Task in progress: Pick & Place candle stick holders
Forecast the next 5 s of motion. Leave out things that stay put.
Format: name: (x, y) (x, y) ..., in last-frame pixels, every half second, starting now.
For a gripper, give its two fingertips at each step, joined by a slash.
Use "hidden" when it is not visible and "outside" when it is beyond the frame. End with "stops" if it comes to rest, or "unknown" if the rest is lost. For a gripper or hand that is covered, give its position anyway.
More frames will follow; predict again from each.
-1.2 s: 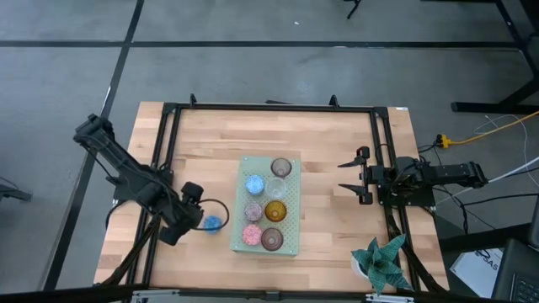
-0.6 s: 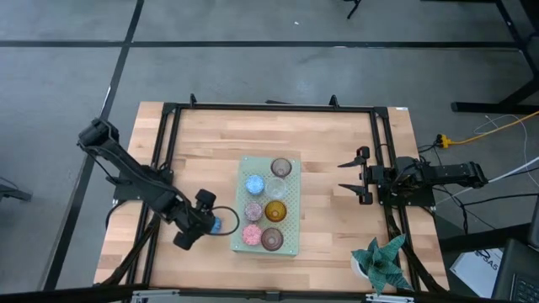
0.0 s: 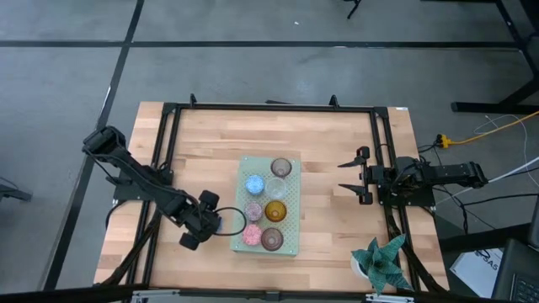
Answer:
blue patterned candle holder: (212, 224) hidden hidden hidden hidden (204, 200) (216, 174) (238, 157) (249, 156) (252, 161) (255, 167)
robot's left gripper: (216, 216)/(208, 233) (218, 216)/(211, 232) (217, 214)/(210, 230) (218, 215)/(213, 230) (210, 210)/(206, 225) (203, 194)/(202, 209) (214, 165)/(217, 179) (238, 147)/(240, 162) (254, 151)/(253, 166) (257, 159)/(254, 174) (256, 158)/(254, 175)

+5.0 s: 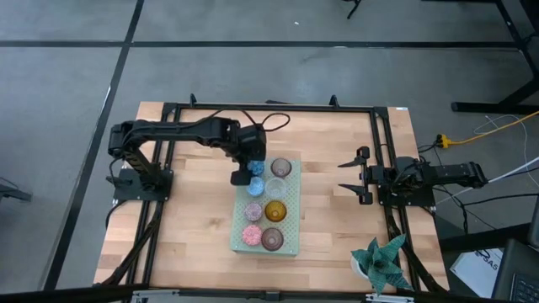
robot's left gripper: (256, 158)/(254, 175) (245, 145)/(243, 164) (221, 133)/(224, 153) (191, 161)/(198, 175) (204, 156)/(211, 168) (224, 157)/(224, 175) (218, 159)/(217, 177) stops

